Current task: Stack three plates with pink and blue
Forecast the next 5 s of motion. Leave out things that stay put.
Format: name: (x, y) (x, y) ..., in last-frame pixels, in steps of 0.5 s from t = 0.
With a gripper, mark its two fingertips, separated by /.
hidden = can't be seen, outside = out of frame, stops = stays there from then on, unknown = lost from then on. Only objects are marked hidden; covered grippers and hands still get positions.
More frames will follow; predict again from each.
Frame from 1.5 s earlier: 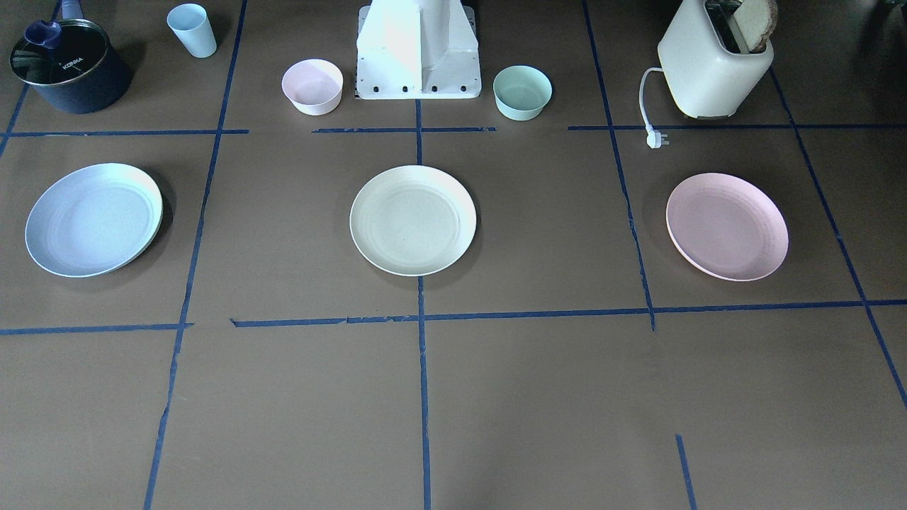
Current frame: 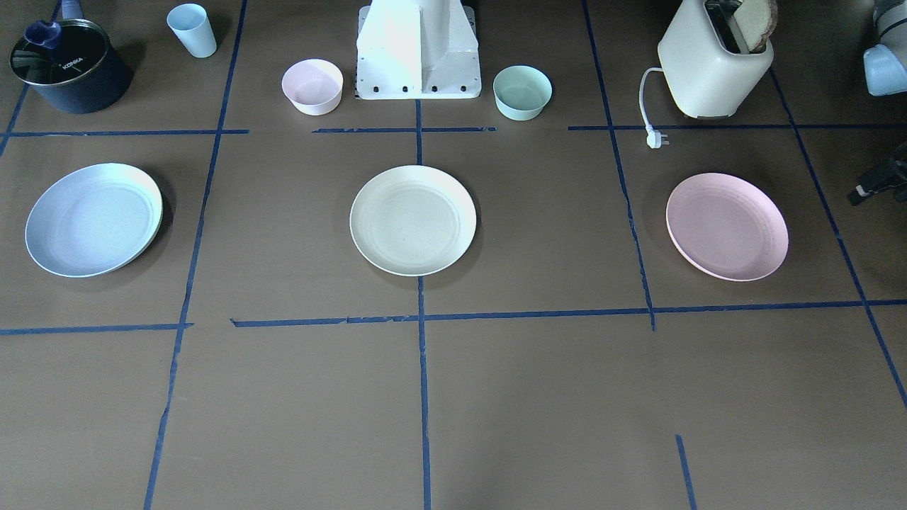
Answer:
pink plate: (727, 227) (727, 227) (727, 227) (725, 227) (720, 228) (678, 245) (635, 263) (572, 264) (459, 229) (410, 210) (409, 213)
robot's left gripper: (894, 200)/(852, 202) (827, 207)/(788, 210) (807, 214)/(768, 217) (788, 218)/(753, 220) (770, 218)/(765, 218) (794, 198)/(792, 199) (764, 232)/(762, 232) (605, 240)/(603, 241) (489, 204)/(487, 204) (463, 191)/(461, 192) (464, 189)/(461, 190)

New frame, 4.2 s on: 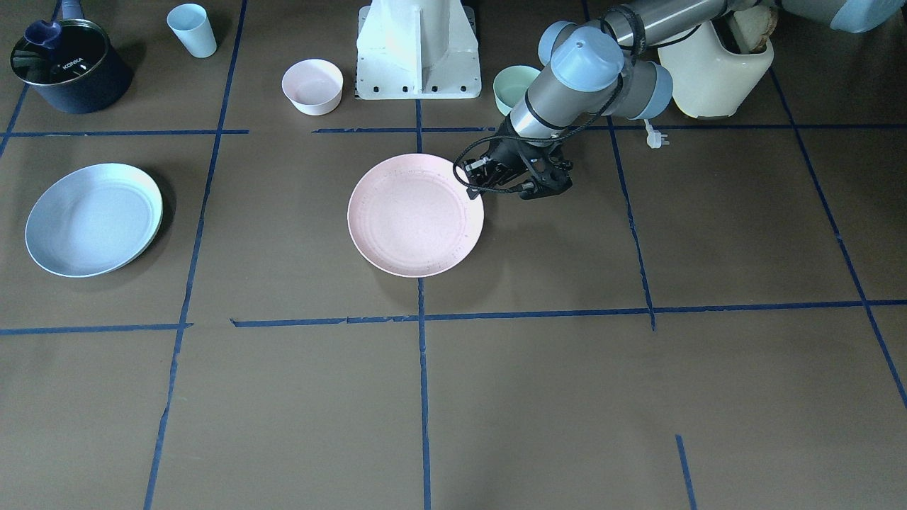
light blue plate: (94, 220) (94, 220) (94, 220) (94, 220) (94, 220) (94, 220) (89, 220) (83, 221) (76, 222) (76, 223) (111, 224)
robot's left gripper: (472, 197)/(470, 197) (463, 190)/(461, 190) (471, 188)/(456, 190) (492, 181)/(451, 185) (520, 167)/(477, 174) (532, 166)/(488, 173) (540, 165)/(496, 172) (544, 165)/(500, 171) (548, 163)/(505, 169) (598, 172)/(553, 179) (711, 199)/(657, 201)
robot's right gripper: outside outside outside outside (33, 233)/outside (44, 224)/outside (48, 226)/(9, 228) (38, 229)/(29, 230) (30, 222)/(27, 223) (3, 213)/(1, 213) (41, 221)/(39, 221)

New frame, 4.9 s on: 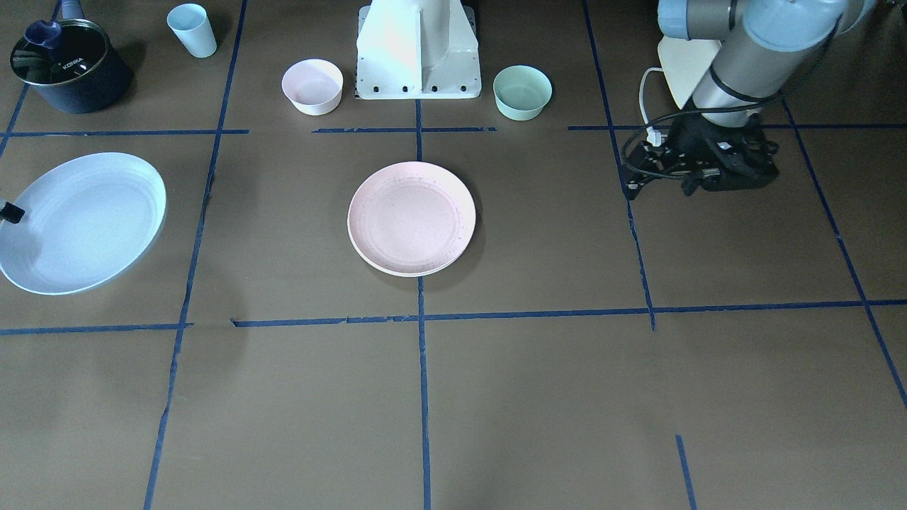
light blue plate: (79, 224) (222, 226) (310, 220) (362, 209) (410, 199) (410, 206) (410, 212) stops
robot's left gripper: (679, 193)/(628, 196) (808, 210)/(751, 208) (883, 219)/(824, 214) outside/(861, 218) outside/(872, 217) outside/(872, 216) outside/(885, 209) outside outside outside outside
robot's right gripper: (23, 218)/(21, 218) (158, 229)/(156, 230) (285, 214)/(283, 214) (343, 197)/(340, 197) (349, 195)/(346, 196) (362, 194)/(333, 198) (334, 208)/(286, 215) (193, 233)/(138, 246) (18, 215)/outside outside outside

